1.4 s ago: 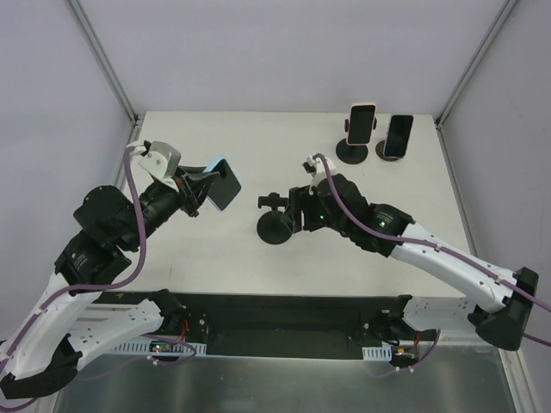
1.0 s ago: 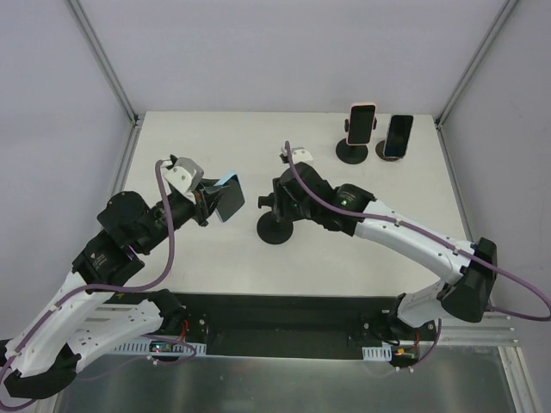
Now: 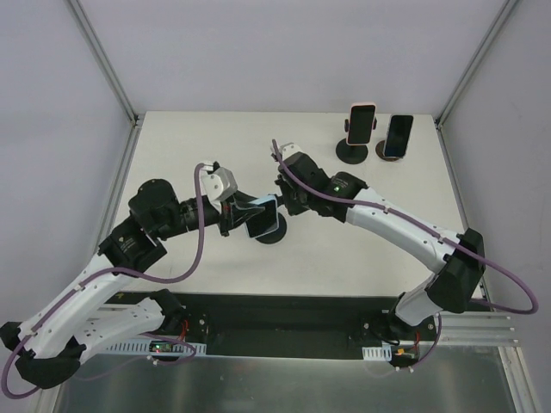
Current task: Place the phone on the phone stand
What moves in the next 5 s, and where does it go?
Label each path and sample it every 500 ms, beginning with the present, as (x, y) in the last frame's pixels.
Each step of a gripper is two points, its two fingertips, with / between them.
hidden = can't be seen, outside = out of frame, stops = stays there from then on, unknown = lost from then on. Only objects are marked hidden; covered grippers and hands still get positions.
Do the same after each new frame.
phone in light blue case: (263, 217) (294, 219) (298, 219) (288, 216) (279, 218) (280, 216) (283, 213) (286, 210) (284, 203) (281, 198) (280, 196)
black phone stand with round base: (270, 219) (269, 234) (269, 239) (271, 236) (273, 234) hidden hidden hidden hidden (273, 218) (272, 218)
robot's left gripper: (264, 202)/(266, 206) (303, 209)/(303, 213) (304, 202)/(303, 205) (286, 199)/(286, 201) (266, 206)/(268, 210) (274, 203)/(277, 205) (276, 203)/(280, 206) (280, 206)/(284, 209) (278, 186)/(282, 188) (276, 186)/(279, 188) (252, 188)/(275, 202)
robot's right gripper: (289, 203)/(290, 202) (291, 209)/(292, 209) (292, 212)/(293, 211) (292, 209)/(293, 209) (292, 212)/(293, 212) (303, 215)/(304, 215) (306, 217)/(307, 217) (306, 225)/(324, 225) (280, 262)/(305, 244) (303, 227)/(327, 208) (288, 215)/(309, 196)

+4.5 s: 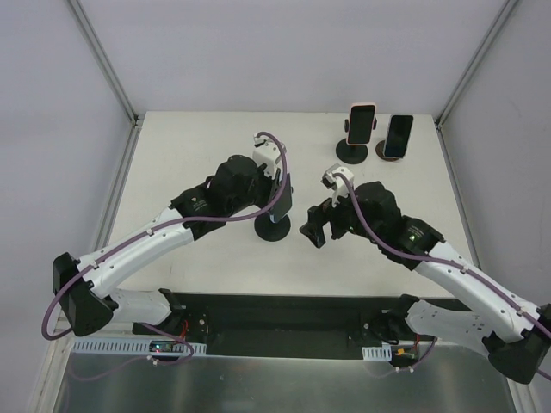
phone in light blue case: (281, 198) (280, 196) (277, 195) (277, 193) (279, 190) (279, 189) (282, 185) (295, 165) (309, 145) (313, 129) (313, 123)
black phone stand with round base: (273, 218) (272, 218) (272, 218) (271, 215) (270, 213) (270, 213) (274, 209) (291, 189) (308, 168) (312, 153) (312, 147)
robot's left gripper: (276, 186)/(279, 188) (249, 187)/(273, 201) (218, 183)/(244, 195) (220, 183)/(246, 195) (229, 169)/(255, 182) (229, 167)/(254, 181) (227, 173)/(250, 186) (219, 169)/(243, 181) (215, 168)/(239, 179) stops
robot's right gripper: (301, 228)/(325, 209) (287, 213)/(307, 194) (268, 204)/(290, 183) (265, 199)/(289, 178) (266, 197)/(287, 174) (272, 196)/(291, 173) (266, 194)/(282, 170) (267, 183)/(283, 167) (294, 137)/(318, 132) (307, 111)/(331, 112) (302, 108)/(331, 111)

